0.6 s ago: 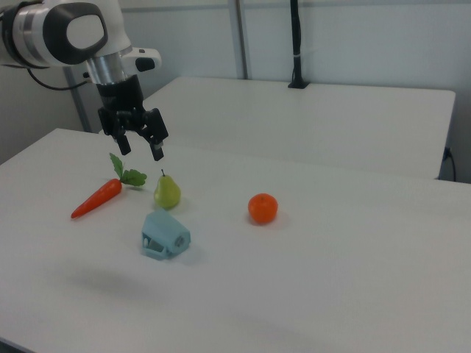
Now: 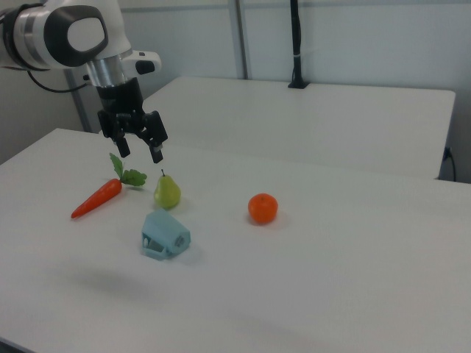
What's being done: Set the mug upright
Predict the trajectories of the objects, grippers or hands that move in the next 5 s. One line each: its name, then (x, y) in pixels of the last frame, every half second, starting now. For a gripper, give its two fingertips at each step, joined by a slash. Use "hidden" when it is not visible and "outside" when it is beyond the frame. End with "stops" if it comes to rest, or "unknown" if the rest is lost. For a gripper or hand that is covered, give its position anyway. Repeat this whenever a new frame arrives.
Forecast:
light blue mug: (166, 234) (166, 234) (166, 234) (166, 234) (166, 234) (166, 238) (157, 229) (149, 221) (141, 213) stops
gripper: (158, 161)/(129, 156) (150, 160)/(121, 165) (142, 175)/(120, 190) (154, 196)/(139, 210) (161, 212)/(150, 224) (174, 222)/(170, 227) (176, 215)/(174, 216) (155, 198)/(153, 198) (158, 207)/(154, 207) (168, 193)/(143, 194) (170, 169)/(141, 168)

